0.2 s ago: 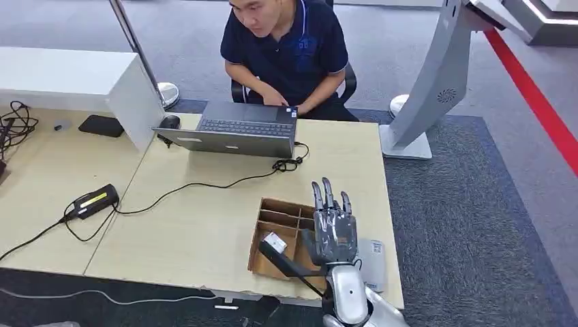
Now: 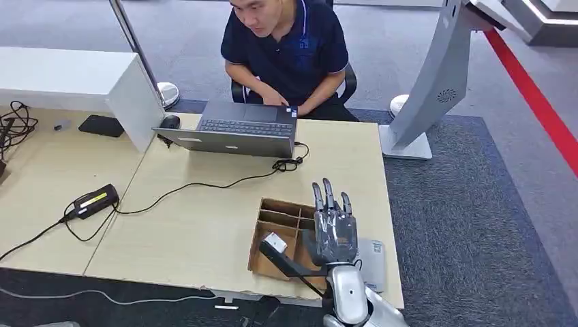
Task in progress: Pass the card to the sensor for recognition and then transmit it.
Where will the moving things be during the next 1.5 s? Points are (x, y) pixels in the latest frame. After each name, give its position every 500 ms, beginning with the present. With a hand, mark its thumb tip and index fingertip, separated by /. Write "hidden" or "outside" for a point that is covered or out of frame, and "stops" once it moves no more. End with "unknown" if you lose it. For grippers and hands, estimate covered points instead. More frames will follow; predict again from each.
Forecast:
robot hand: (305, 231)/(314, 183) (308, 227)/(313, 198) (312, 224)/(312, 212) (315, 222)/(313, 214)

